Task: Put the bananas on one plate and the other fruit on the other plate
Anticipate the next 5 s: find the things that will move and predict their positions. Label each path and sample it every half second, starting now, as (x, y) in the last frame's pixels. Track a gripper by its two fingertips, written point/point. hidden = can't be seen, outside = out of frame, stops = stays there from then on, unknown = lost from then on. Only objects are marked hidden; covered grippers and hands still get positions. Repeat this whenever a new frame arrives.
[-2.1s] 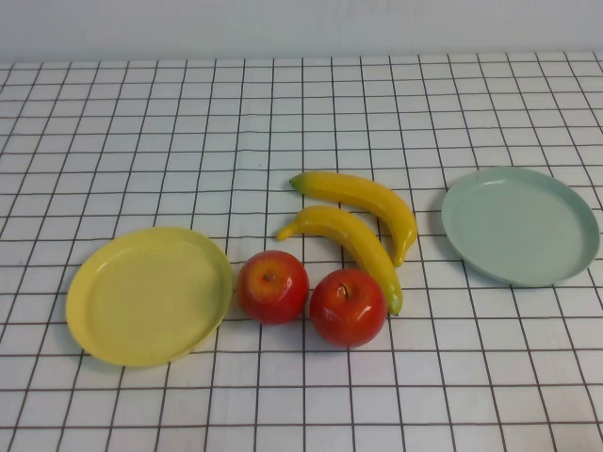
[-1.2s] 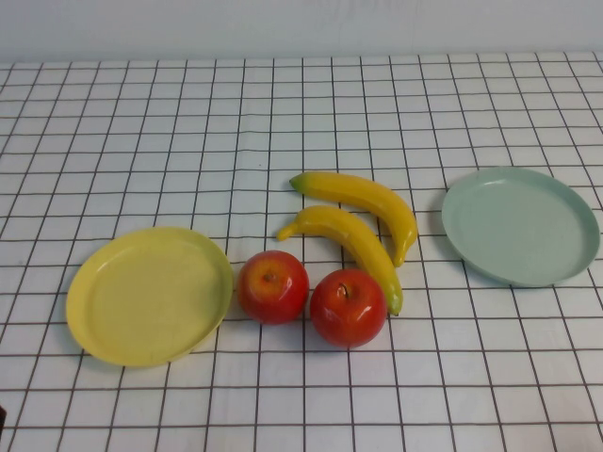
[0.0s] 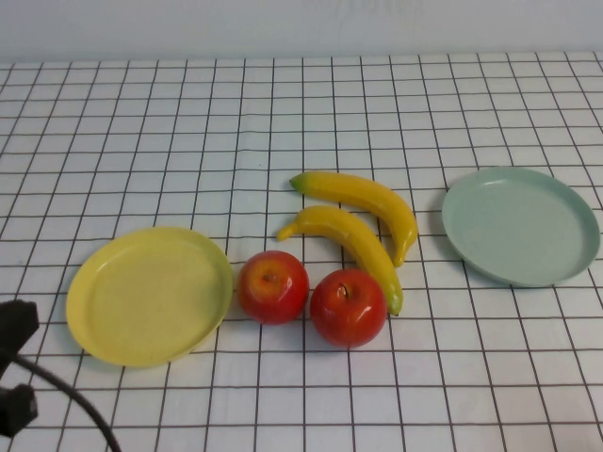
red apple with yellow patch: (272, 287) (272, 287) (272, 287) (271, 288) (268, 290) (213, 272) (145, 250) (118, 261) (127, 277) stops
robot's left gripper: (22, 317)/(22, 317) (99, 264)/(151, 293) (224, 231)/(277, 266) (253, 254)/(301, 287) (256, 257)/(304, 290) (249, 228)/(292, 257) (137, 201)/(189, 221) (99, 220)/(152, 234) (106, 248)/(164, 264) (126, 193)/(188, 204) (282, 248)/(330, 283)

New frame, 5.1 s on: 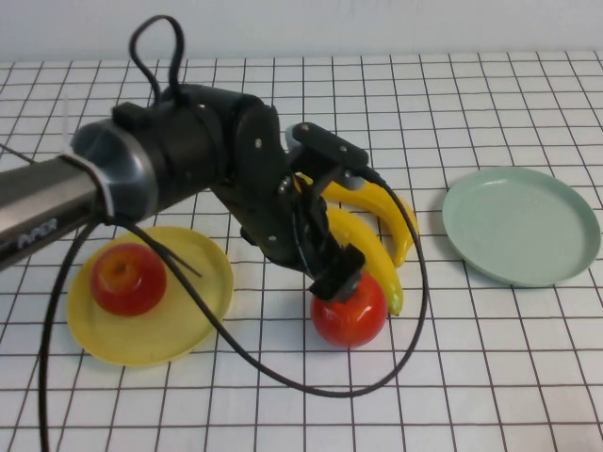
red apple with yellow patch: (128, 279) (128, 279) (128, 279) (125, 279) (120, 280) (116, 281) (113, 281) (110, 281) (111, 279) (115, 278) (118, 278)
red apple: (349, 307) (349, 307) (352, 305) (311, 296) (238, 284) (192, 274) (185, 268) (178, 263) (183, 278) (185, 284) (181, 301)
robot's left gripper: (300, 257)/(346, 295) (333, 267)/(378, 308) (339, 276)/(382, 317) (343, 277)/(381, 312) (218, 200)/(264, 231) (174, 252)/(225, 274) (152, 206)/(208, 230) (155, 235)/(210, 258) (165, 247)/(220, 270) (155, 273)/(213, 300) (136, 326)/(195, 342)

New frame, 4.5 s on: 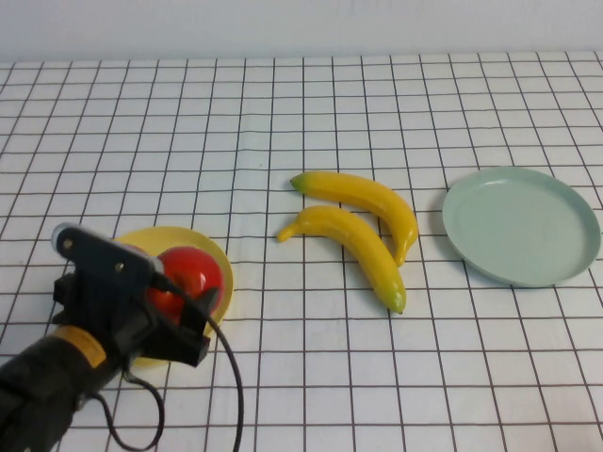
red apple: (185, 284) (181, 301) (181, 306) (184, 298) stops
robot's left gripper: (155, 273)/(213, 300) (136, 326)/(195, 342) (157, 348)/(213, 365) (126, 270)/(175, 288) (163, 268)/(163, 269) (64, 288)/(65, 288) outside outside outside stops

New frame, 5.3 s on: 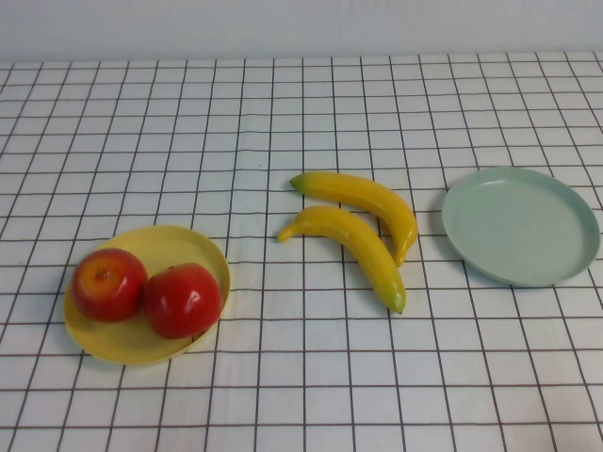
yellow banana: (355, 245) (355, 245) (355, 245) (355, 245) (355, 245) (357, 245) (369, 241) (501, 195) (536, 204) (534, 207) (532, 208)
robot's right gripper: outside outside outside (444, 235)/(444, 235) (369, 259)/(393, 226) (344, 252)/(371, 224) (357, 244)/(374, 227) (484, 170)/(510, 158) (538, 210)/(569, 204) (479, 154)/(519, 143) (371, 214)/(400, 192)

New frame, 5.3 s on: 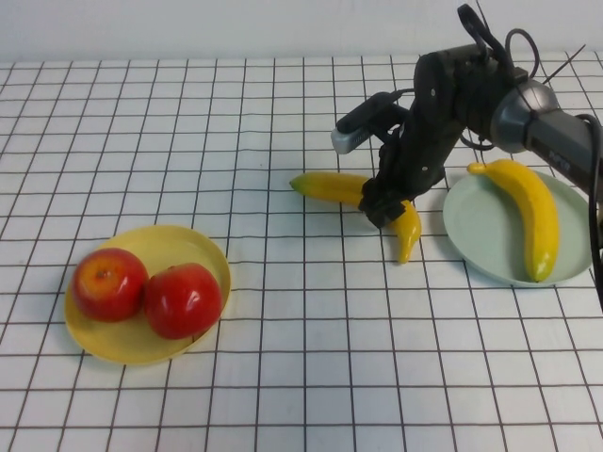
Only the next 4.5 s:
yellow banana with dark green tip: (369, 202) (423, 212) (477, 222) (508, 229) stops
robot's right gripper: (376, 220)/(399, 201) (448, 172)/(473, 162) (516, 252)/(546, 249) (511, 223)/(547, 220) (584, 134)/(585, 134) outside outside outside outside outside

